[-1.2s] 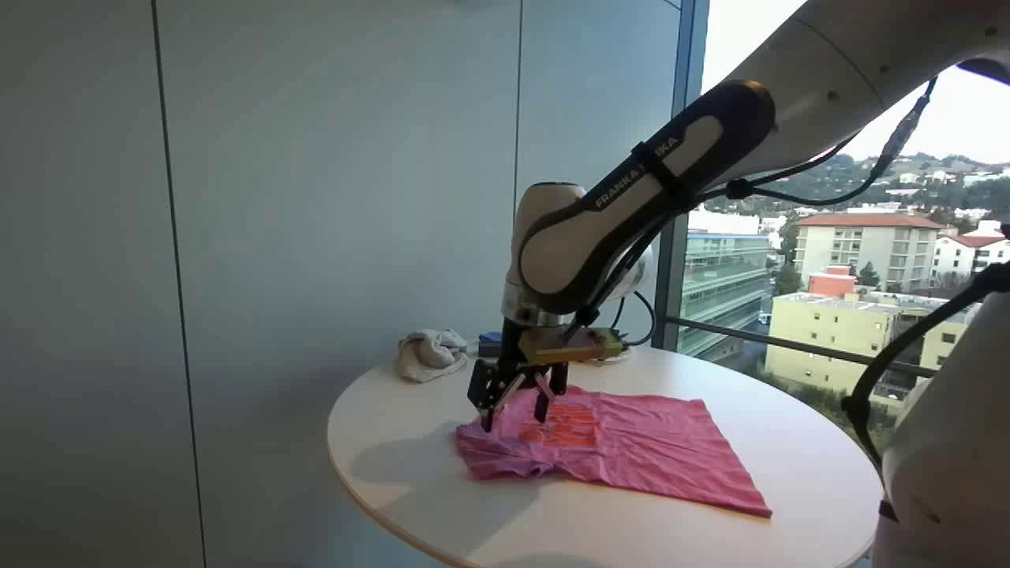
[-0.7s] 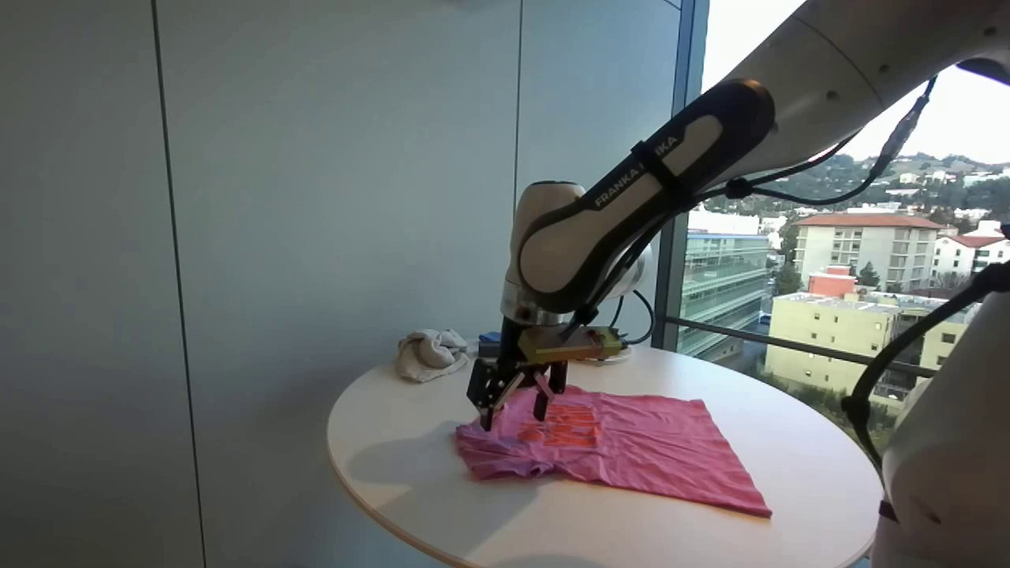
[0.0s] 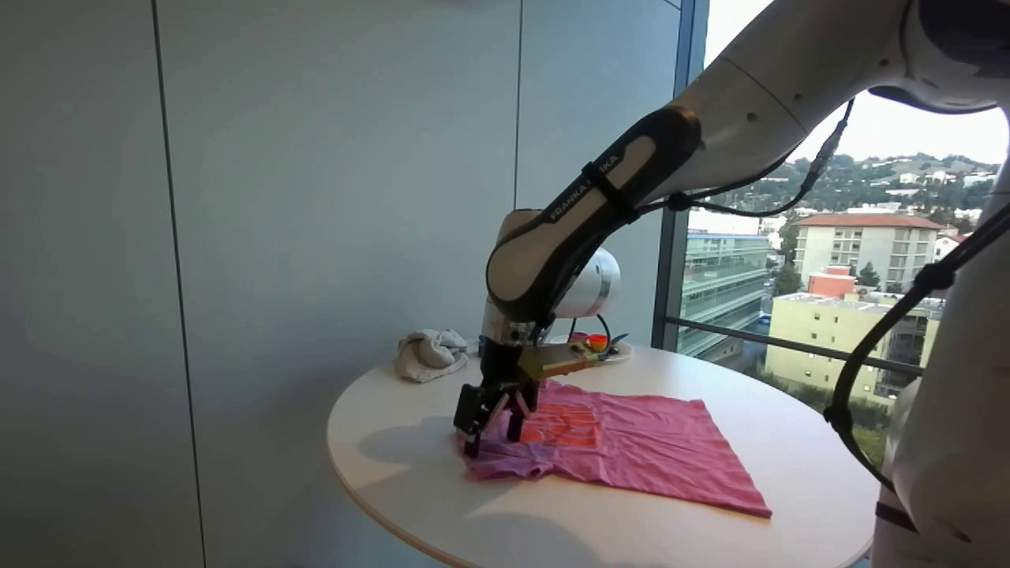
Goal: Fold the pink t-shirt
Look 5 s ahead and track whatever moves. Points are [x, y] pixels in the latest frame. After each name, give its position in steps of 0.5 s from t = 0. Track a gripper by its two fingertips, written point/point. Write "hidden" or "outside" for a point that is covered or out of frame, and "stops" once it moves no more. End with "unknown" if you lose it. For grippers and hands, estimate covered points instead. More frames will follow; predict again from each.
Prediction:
pink t-shirt: [611, 447] [605, 448] [612, 447] [634, 447] [679, 450] [705, 438] [678, 430] [616, 422] [557, 422] [573, 437] [576, 446]
gripper: [511, 439]/[472, 455] [494, 457]/[469, 467] [498, 435]/[493, 436] [547, 415]/[542, 416] [635, 433]/[630, 435] [687, 395]/[681, 398] [671, 342]/[665, 345] [540, 323]/[536, 326] [533, 315]/[528, 317] [612, 398]/[607, 400] [615, 436]/[609, 438]

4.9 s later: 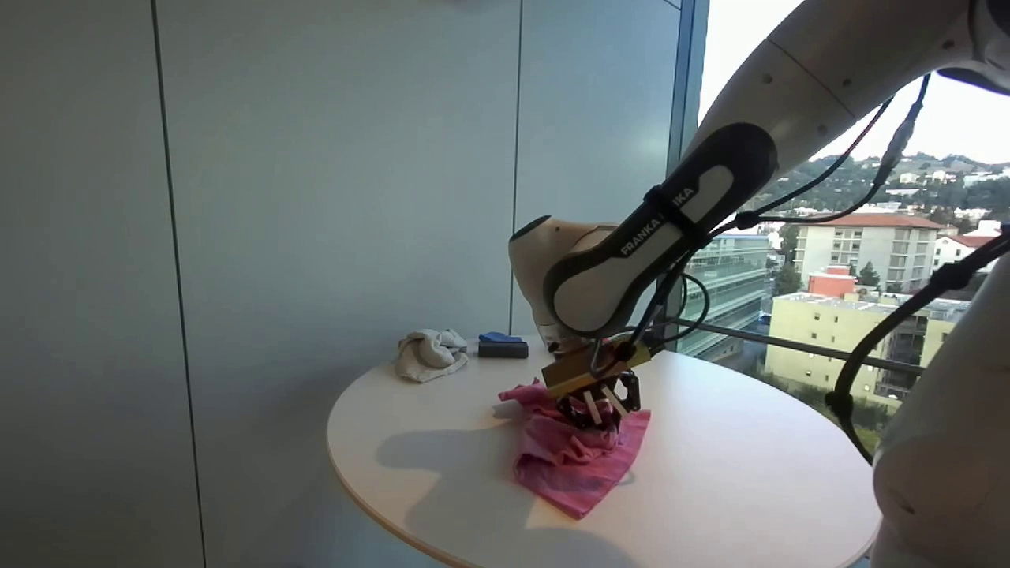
pink t-shirt: [576, 447] [576, 445] [574, 443] [574, 443] [572, 445] [568, 445] [564, 436] [562, 442] [567, 465] [575, 476] [583, 476]
gripper: [615, 433]/[610, 435] [645, 404]/[617, 417] [608, 350]/[557, 366] [568, 354]/[523, 357] [537, 410]/[497, 410] [523, 401]/[507, 403] [528, 369]/[525, 370] [538, 348]/[535, 349] [531, 404]/[528, 404] [569, 460]/[565, 461] [599, 449]/[573, 453]

